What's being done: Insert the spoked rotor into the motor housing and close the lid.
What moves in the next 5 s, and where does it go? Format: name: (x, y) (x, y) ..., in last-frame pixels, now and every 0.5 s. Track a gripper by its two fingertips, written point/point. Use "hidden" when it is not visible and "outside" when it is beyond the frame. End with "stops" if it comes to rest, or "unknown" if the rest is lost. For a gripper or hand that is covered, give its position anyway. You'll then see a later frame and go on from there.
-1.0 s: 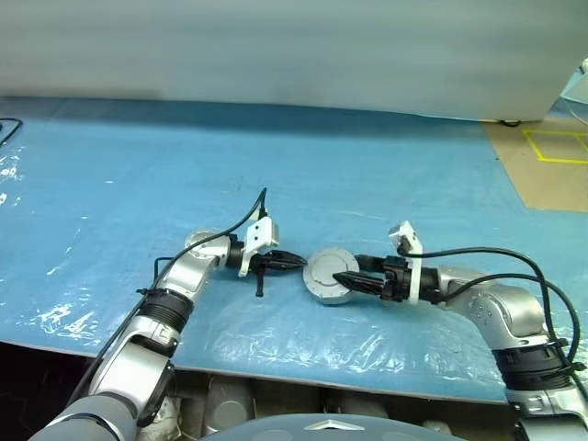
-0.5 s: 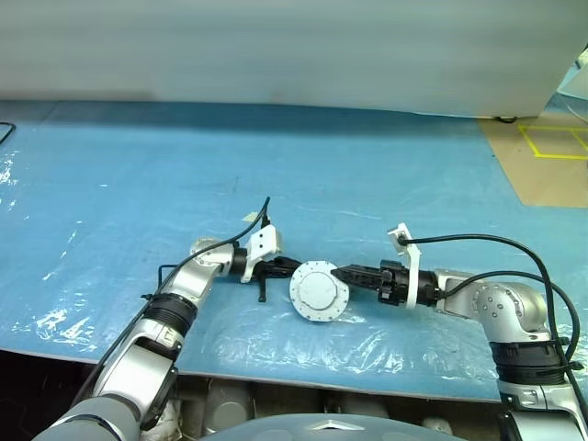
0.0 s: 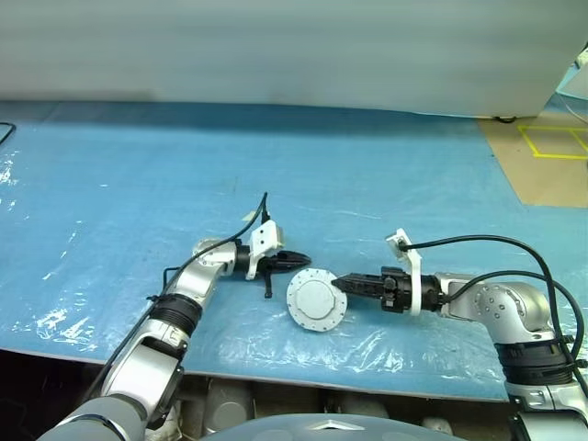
round gray motor housing with lid: (316, 300) (322, 262) (330, 217) (332, 199) (324, 206) (317, 215) (318, 220) (319, 232) (322, 249) (324, 267) (296, 228)
left gripper: (311, 260)/(309, 263) (304, 241)/(308, 249) (296, 224)/(309, 237) (299, 213)/(313, 219) (307, 219)/(316, 216) (310, 222)/(319, 214) (307, 225)/(314, 218) (309, 233)/(315, 226) (312, 245)/(318, 239) (315, 258)/(321, 252) (287, 223)/(289, 214)
right gripper: (331, 282)/(334, 285) (339, 247)/(339, 252) (351, 206)/(348, 214) (354, 190)/(349, 199) (346, 195)/(342, 205) (338, 201)/(334, 212) (337, 202)/(334, 212) (335, 199)/(333, 209) (334, 195)/(332, 204) (333, 190)/(332, 199) (335, 187)/(334, 195)

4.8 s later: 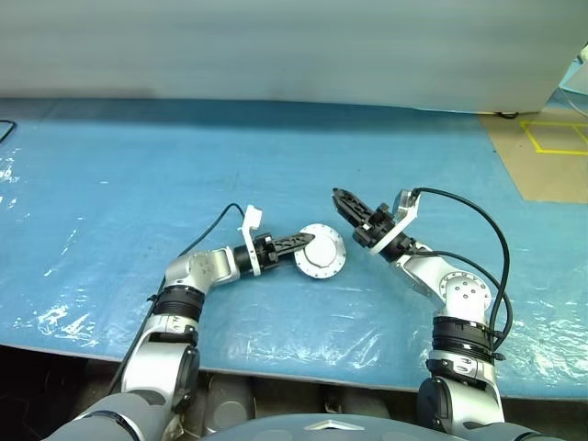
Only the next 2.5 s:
round gray motor housing with lid: (320, 251) (259, 194) (204, 174) (175, 180) stops
left gripper: (310, 243)/(315, 236) (252, 193)/(251, 182) (200, 176)/(195, 163) (170, 184)/(163, 171) (185, 177)/(196, 179) (227, 181)/(254, 203)
right gripper: (334, 188)/(333, 197) (338, 184)/(337, 193) (338, 182)/(336, 189) (335, 189)/(335, 194) (322, 198)/(327, 197) (305, 207)/(319, 196)

